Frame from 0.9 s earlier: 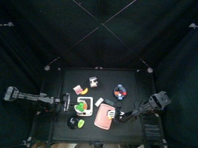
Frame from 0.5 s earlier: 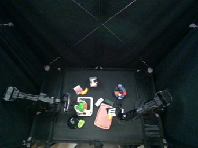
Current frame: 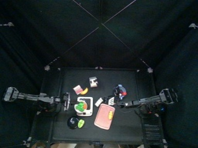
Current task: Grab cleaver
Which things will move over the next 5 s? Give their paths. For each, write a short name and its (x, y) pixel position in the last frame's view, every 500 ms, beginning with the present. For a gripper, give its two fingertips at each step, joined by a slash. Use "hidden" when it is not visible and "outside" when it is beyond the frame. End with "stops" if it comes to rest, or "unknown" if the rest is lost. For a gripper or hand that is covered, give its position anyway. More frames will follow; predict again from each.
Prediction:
robot's left gripper: (79, 103)/(79, 103) (79, 97)/(79, 99) (79, 91)/(79, 95) stops
robot's right gripper: (102, 99)/(107, 97) (101, 90)/(105, 88) (91, 86)/(95, 83) (90, 85)/(93, 83) (89, 85)/(92, 83) (86, 86)/(89, 82) (88, 85)/(91, 81) (89, 82)/(92, 80) (87, 83)/(91, 80) (87, 86)/(91, 83) (87, 84)/(91, 81)

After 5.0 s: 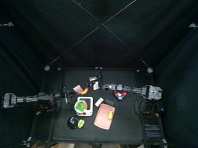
robot's right gripper: (87, 84)/(91, 82) (83, 92)/(85, 88) (80, 100)/(82, 94) (82, 97)/(84, 91) (86, 88)/(91, 83) (89, 86)/(95, 82) (88, 85)/(94, 82) (87, 84)/(93, 81) (88, 83)/(94, 80) (91, 82)/(93, 81) (90, 83)/(93, 82)

